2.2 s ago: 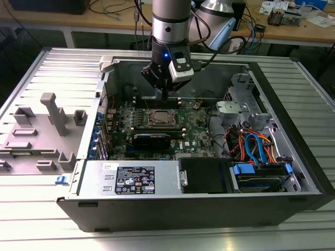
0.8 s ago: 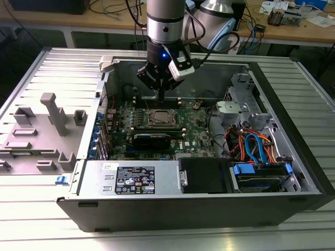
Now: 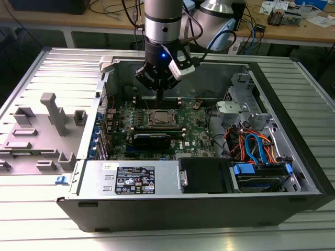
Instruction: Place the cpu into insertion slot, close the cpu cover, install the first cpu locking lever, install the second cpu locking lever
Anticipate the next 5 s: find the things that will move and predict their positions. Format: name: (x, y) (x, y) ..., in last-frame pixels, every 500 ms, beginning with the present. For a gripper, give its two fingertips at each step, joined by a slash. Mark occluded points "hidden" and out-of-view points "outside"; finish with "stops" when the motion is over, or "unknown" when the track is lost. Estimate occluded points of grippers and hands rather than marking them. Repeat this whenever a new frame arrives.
gripper: (160, 100)/(159, 100) (155, 100)/(155, 100) (151, 100)/(151, 100) (144, 100)/(144, 100) (140, 101)/(140, 101) stops

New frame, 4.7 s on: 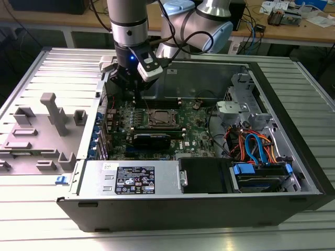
metal CPU locking lever: (145, 101) (145, 101) (146, 101) (149, 101) (153, 101) (156, 101) (157, 102) (158, 103) stops
gripper: (138, 100)/(138, 100) (138, 99)/(138, 99) (138, 97)/(138, 97) (139, 96)/(139, 96) (143, 96)/(143, 96) (150, 97)/(150, 97) (153, 97)/(152, 97) (153, 97)/(153, 97) (156, 98)/(156, 98) (158, 100)/(158, 100) (158, 101)/(158, 101)

